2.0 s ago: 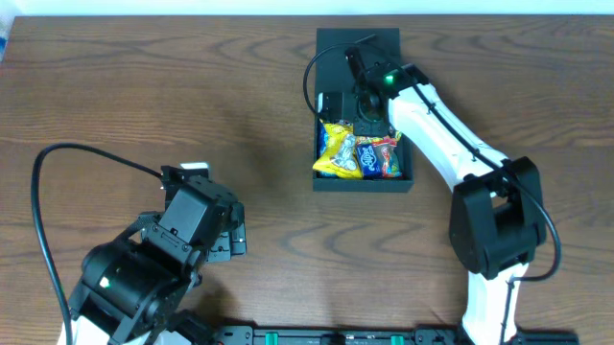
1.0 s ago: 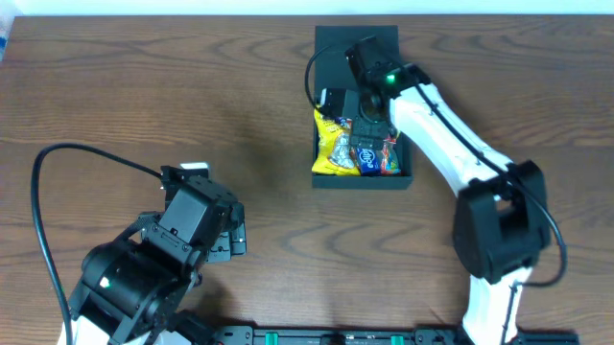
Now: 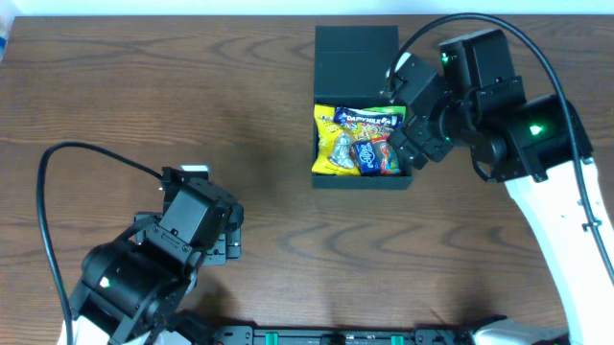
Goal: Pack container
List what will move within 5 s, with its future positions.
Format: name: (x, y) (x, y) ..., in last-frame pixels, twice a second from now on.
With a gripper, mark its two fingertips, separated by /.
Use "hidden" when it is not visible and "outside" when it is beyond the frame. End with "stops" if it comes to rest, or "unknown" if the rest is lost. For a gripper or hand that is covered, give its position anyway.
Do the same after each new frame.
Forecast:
left gripper: (158, 233)/(232, 241) (164, 231)/(236, 240) (169, 229)/(237, 241) (176, 225)/(228, 251) (178, 218)/(231, 243) (175, 210)/(227, 233) (174, 201)/(228, 220) (178, 192)/(233, 207) (183, 188)/(223, 200) (184, 186)/(220, 197) (183, 182)/(220, 193)
right gripper: (393, 144)/(414, 163) (393, 144)/(414, 163) (394, 146)/(415, 165) (398, 157)/(419, 177) (425, 185)/(439, 208) (453, 216)/(459, 243) (469, 239)/(469, 269) stops

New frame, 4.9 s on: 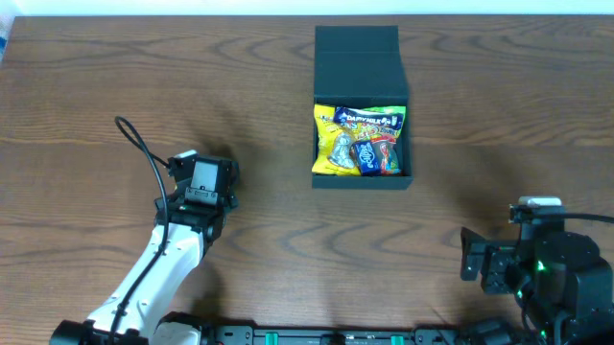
yellow Mentos bottle: hidden (193, 186) (193, 186) (204, 176) (221, 160) (266, 134) (336, 123) (376, 133) (392, 148) (394, 153) (391, 154)
left gripper: (182, 183)/(221, 194) (186, 179)/(219, 189) (188, 177)/(219, 187) (196, 169)/(225, 177) (208, 156)/(235, 162) (251, 131)/(277, 136) (321, 121)/(349, 122) (361, 130)/(389, 129) (376, 143)/(406, 144) (379, 149)/(408, 149) (377, 150)/(406, 150)

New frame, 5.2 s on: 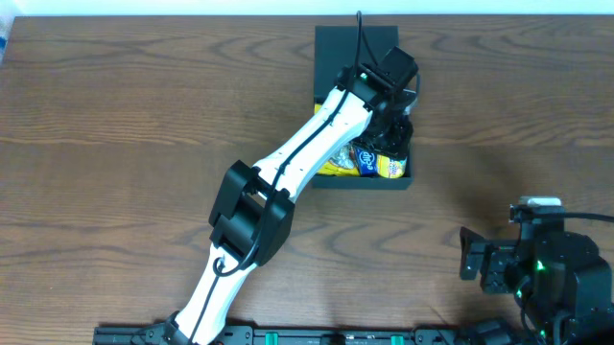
left gripper: (377, 151)/(406, 151) (372, 148)/(413, 158) (372, 146)/(413, 157) (351, 132)/(383, 141) (342, 133)/(372, 140) (338, 138)/(367, 145) (337, 143)/(366, 149) (337, 142)/(366, 148) (336, 137)/(364, 143) (335, 131)/(363, 137) (335, 128)/(363, 134)

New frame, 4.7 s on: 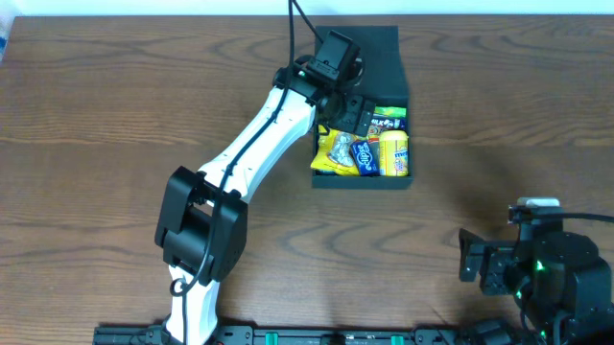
dark box with hinged lid: (362, 108) (362, 108) (362, 108) (362, 108) (362, 108) (362, 108) (362, 108) (362, 108) (362, 108) (365, 108) (377, 99)
left gripper: (335, 128)/(363, 134) (335, 128)/(363, 134) (335, 131)/(363, 137) (337, 135)/(363, 142) (337, 133)/(364, 139) (336, 106)/(358, 112) (286, 58)/(296, 70) (299, 52)/(305, 64) (328, 59)/(330, 67) (349, 65)/(349, 70) (366, 60)/(366, 64)

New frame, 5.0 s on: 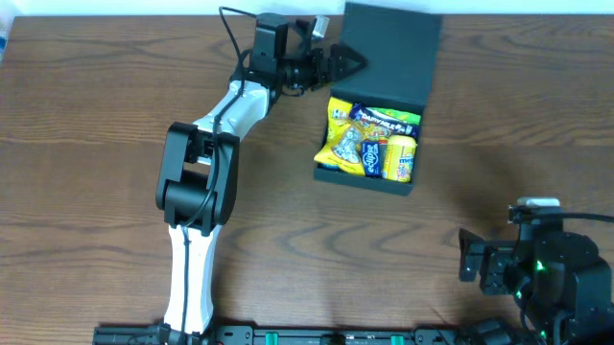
dark box with hinged lid: (377, 99) (378, 98) (380, 97) (380, 100) (380, 102) (378, 111) (372, 140) (370, 147) stops
left gripper: (366, 60)/(366, 64) (364, 57)/(364, 60) (362, 53)/(362, 56) (360, 49)/(360, 53) (352, 48)/(352, 51) (358, 56)/(358, 59) (360, 46)/(360, 50) (349, 59)/(349, 63) (327, 82)/(327, 88) (301, 139)/(300, 146) (297, 198)/(295, 205)
right gripper: (464, 241)/(464, 272) (464, 241)/(464, 272) (464, 241)/(464, 272) (464, 241)/(464, 272) (464, 241)/(464, 272) (464, 241)/(464, 272) (464, 241)/(464, 272) (464, 241)/(464, 271) (464, 237)/(464, 268) (439, 204)/(437, 226) (401, 165)/(400, 176)

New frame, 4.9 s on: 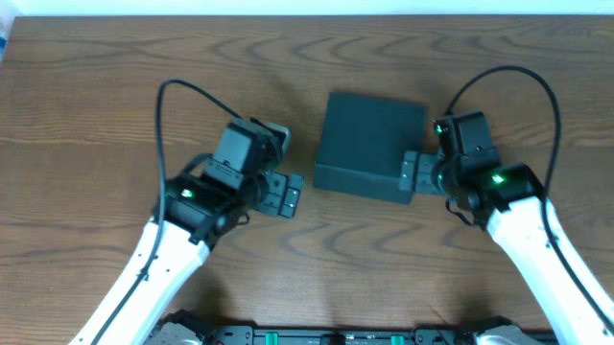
left gripper: (294, 194)/(292, 200) (309, 215)/(307, 222) (321, 234)/(318, 240) (321, 236)/(318, 242) (327, 230)/(324, 236) (329, 226)/(326, 232) (325, 231)/(322, 236) (327, 227)/(324, 233) (336, 216)/(333, 221) (342, 202)/(339, 208) (346, 194)/(343, 200)
right gripper: (406, 166)/(404, 177) (384, 160)/(383, 169) (367, 155)/(366, 162) (367, 157)/(366, 163) (365, 159)/(364, 165) (358, 157)/(357, 164) (348, 160)/(348, 166) stops

